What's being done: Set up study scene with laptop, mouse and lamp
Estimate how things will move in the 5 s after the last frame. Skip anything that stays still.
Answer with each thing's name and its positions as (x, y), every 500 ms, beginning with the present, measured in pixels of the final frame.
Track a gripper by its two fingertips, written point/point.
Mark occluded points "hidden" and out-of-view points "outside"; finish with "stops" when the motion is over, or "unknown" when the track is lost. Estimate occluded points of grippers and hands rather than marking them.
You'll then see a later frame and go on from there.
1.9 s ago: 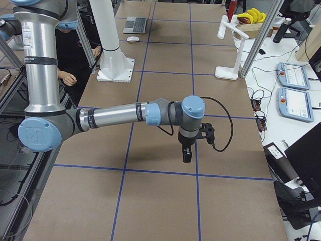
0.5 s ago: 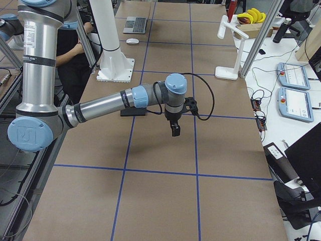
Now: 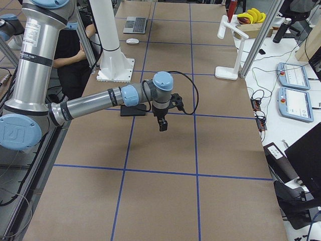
robot's left gripper: outside/(163, 0) (164, 0)/(156, 1) (160, 3)/(152, 3) (158, 5)/(150, 5) (157, 7)/(149, 6) (157, 8)/(148, 7) (156, 10)/(148, 8) (153, 10)/(146, 8) (152, 10)/(145, 8) stops
robot's right gripper: (155, 115)/(161, 128) (150, 103)/(154, 115) (149, 100)/(152, 112) (150, 98)/(153, 110) (150, 95)/(154, 107) stops

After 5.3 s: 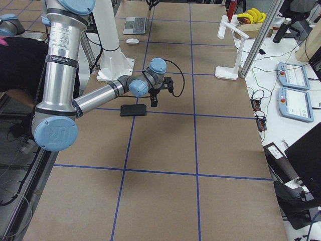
grey laptop: (138, 23) (141, 24) (144, 24) (150, 26) (156, 27) (163, 29) (174, 32) (184, 35) (186, 40) (188, 45) (189, 49)
robot's left gripper: (149, 9)/(149, 9) (151, 7)/(150, 7) (154, 7)/(154, 7) (160, 8)/(159, 8) (166, 8)/(166, 8) (174, 9)/(174, 9) (185, 11)/(184, 11) (194, 11)/(193, 11) (195, 19)/(195, 19) (199, 26)/(199, 26) (201, 31)/(201, 31)
robot's right gripper: (151, 94)/(153, 106) (151, 94)/(153, 106) (151, 96)/(153, 108) (150, 100)/(152, 113) (150, 102)/(152, 114) (150, 104)/(152, 116) (150, 106)/(151, 118) (149, 104)/(150, 116) (149, 101)/(149, 114) (148, 99)/(149, 111) (149, 97)/(150, 109)

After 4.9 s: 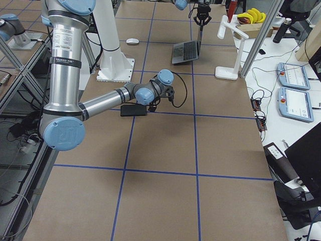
robot's left gripper: (201, 30)/(200, 30) (203, 34)/(202, 34) (203, 34)/(202, 34) (202, 36)/(202, 36) (201, 37)/(201, 37) (202, 37)/(200, 37) (204, 29)/(193, 30) (182, 16)/(172, 17) (172, 14)/(165, 16) stops
robot's right gripper: (149, 97)/(150, 110) (149, 97)/(150, 110) (149, 97)/(150, 110) (150, 96)/(150, 109) (150, 96)/(150, 109) (150, 96)/(150, 108) (150, 96)/(150, 108) (145, 98)/(146, 111) (138, 102)/(139, 114) (133, 104)/(134, 115) (129, 107)/(130, 116)

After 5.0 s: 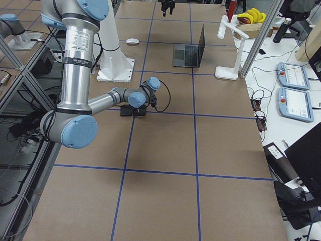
black mouse pad: (133, 110) (134, 109) (134, 109) (144, 103) (157, 97) (169, 91) (182, 84) (195, 77) (202, 72) (200, 67) (199, 63)
robot's left gripper: (170, 14)/(164, 16) (170, 14)/(164, 16) (170, 13)/(163, 15) (169, 13)/(162, 15) (165, 10)/(161, 12) (161, 10)/(159, 13) (156, 14)/(156, 18) (148, 21)/(147, 25) (141, 25)/(139, 30) (135, 27)/(134, 33) (134, 33)/(133, 38)
robot's right gripper: (129, 107)/(130, 117) (127, 109)/(128, 117) (128, 111)/(128, 113) (133, 108)/(133, 108) (144, 99)/(144, 99) (161, 86)/(161, 86) (178, 76)/(179, 77) (190, 72)/(191, 72) (197, 66)/(197, 66) (197, 58)/(197, 58) (193, 58)/(193, 58)

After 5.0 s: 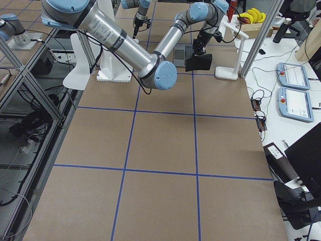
black mouse pad: (199, 63) (195, 74) (190, 85) (188, 90) stops
robot's left gripper: (134, 33)/(133, 38) (133, 34)/(132, 38) (132, 35)/(131, 39) (133, 36)/(131, 41) (132, 37)/(131, 41) (132, 37)/(131, 42) (132, 38)/(131, 42) (132, 39)/(131, 42) (132, 39)/(132, 42) (135, 35)/(134, 38) (144, 33)/(144, 34)
robot's right gripper: (193, 58)/(193, 58) (190, 58)/(191, 60) (187, 55)/(192, 62) (187, 54)/(193, 63) (187, 54)/(193, 62) (186, 53)/(193, 62) (186, 53)/(193, 62) (186, 54)/(192, 62) (186, 54)/(192, 63) (185, 55)/(191, 63) (183, 56)/(190, 65)

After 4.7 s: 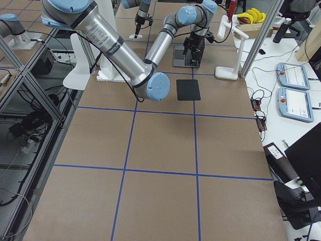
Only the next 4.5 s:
white computer mouse: (136, 37) hidden hidden hidden hidden (179, 71) (181, 73) (183, 76) (186, 78) (188, 79)
robot's left gripper: (138, 34)/(138, 36) (150, 34)/(150, 36) (161, 42)/(162, 43) (167, 48)/(168, 50) (173, 57)/(174, 59) (177, 66)/(179, 69) (180, 72)/(181, 76) (183, 75)/(184, 79) (186, 77)/(186, 81) (188, 77)/(188, 81)
robot's right gripper: (183, 56)/(190, 65) (184, 57)/(191, 66) (186, 59)/(192, 68) (188, 62)/(194, 71) (191, 66)/(197, 76) (194, 68)/(199, 78) (195, 70)/(200, 80) stops

